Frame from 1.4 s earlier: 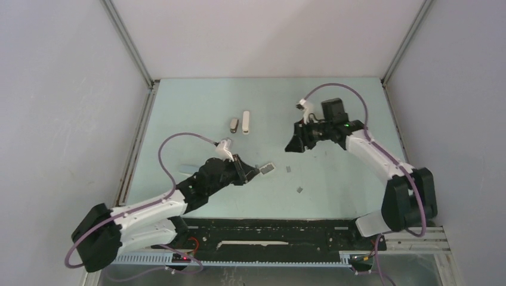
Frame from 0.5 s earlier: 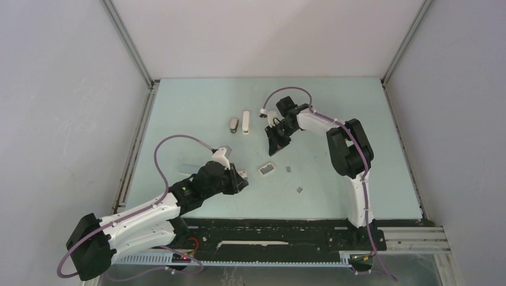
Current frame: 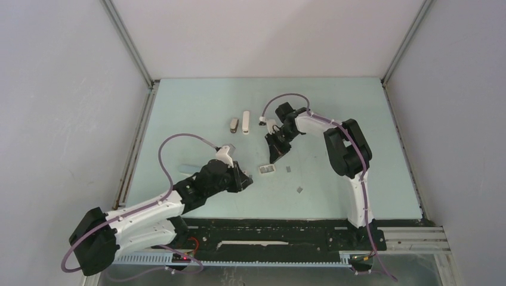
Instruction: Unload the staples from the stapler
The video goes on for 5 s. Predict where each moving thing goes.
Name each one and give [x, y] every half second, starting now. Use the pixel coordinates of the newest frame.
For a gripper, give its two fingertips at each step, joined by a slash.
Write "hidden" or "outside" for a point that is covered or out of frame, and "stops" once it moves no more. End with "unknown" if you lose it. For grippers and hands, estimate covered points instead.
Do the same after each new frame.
robot's left gripper: [250, 180]/[251, 180] [254, 180]/[256, 180] [262, 172]/[263, 172] stops

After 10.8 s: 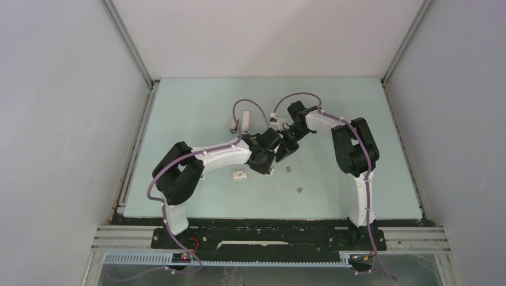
robot's left gripper: [263, 172]/[263, 172] [263, 173]/[263, 174] [259, 166]/[261, 167] [229, 154]/[250, 159] [222, 162]/[241, 164] [223, 165]/[240, 168] [222, 166]/[239, 168] [222, 168]/[239, 170] stops
robot's right gripper: [277, 160]/[278, 160] [277, 160]/[278, 160] [279, 155]/[279, 155] [289, 153]/[292, 148] [297, 175]/[301, 163] [300, 199]/[293, 180] [306, 197]/[298, 182] [305, 196]/[300, 187] [302, 194]/[299, 189] [300, 192]/[299, 191] [289, 175]/[288, 173]

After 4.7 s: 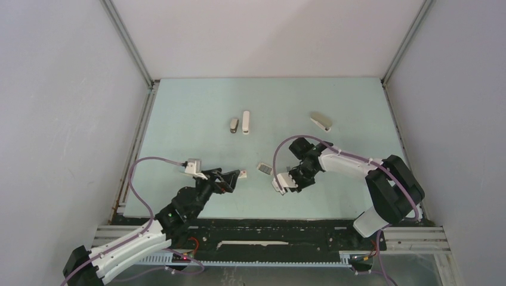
robot's left gripper: [221, 168]/[238, 170] [218, 171]/[235, 171] [215, 172]/[232, 172] [212, 172]/[230, 171] [212, 172]/[230, 171] [212, 172]/[230, 171] [215, 172]/[232, 171] [228, 168]/[245, 167] [264, 157]/[284, 156] [283, 158]/[302, 158] [286, 163]/[297, 163]
robot's right gripper: [298, 188]/[297, 187] [279, 167]/[278, 165] [266, 163]/[265, 162] [265, 167]/[264, 167] [266, 169]/[264, 167] [266, 171]/[262, 168] [265, 165]/[260, 161] [282, 151]/[283, 146] [313, 138]/[317, 135] [319, 136]/[323, 133] [319, 136]/[323, 133]

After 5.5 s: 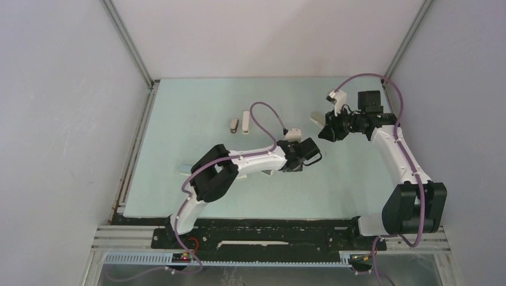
robot's left gripper: [285, 166]/[294, 166] [287, 167]/[292, 167] [288, 167]/[290, 167] [281, 165]/[283, 165] [270, 165]/[271, 166] stops

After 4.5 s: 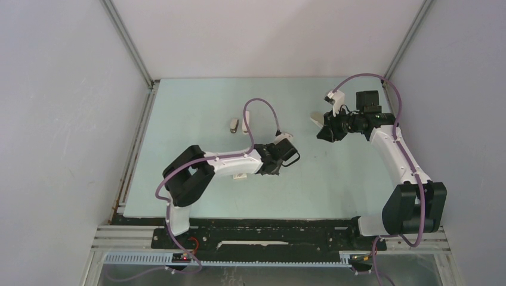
white staple box sleeve: [240, 175] [240, 175] [240, 175] hidden hidden hidden [240, 175] [248, 175] [270, 174] [300, 173] [296, 176]
robot's left gripper: [269, 166]/[270, 166] [268, 166]/[271, 167] [269, 162]/[273, 164] [248, 158]/[258, 161] [222, 168]/[237, 166] [229, 176]/[236, 174] [233, 174]/[237, 173] [240, 170]/[240, 170] [266, 177]/[266, 177] [300, 169]/[301, 169] [289, 172]/[294, 172]
robot's right gripper: [317, 136]/[321, 133] [317, 136]/[321, 133] [316, 137]/[319, 134] [301, 155]/[306, 139] [284, 180]/[283, 159] [284, 181]/[284, 160] [284, 180]/[284, 160] [286, 179]/[285, 159] [298, 166]/[302, 144] [302, 163]/[307, 142] [303, 164]/[308, 143]

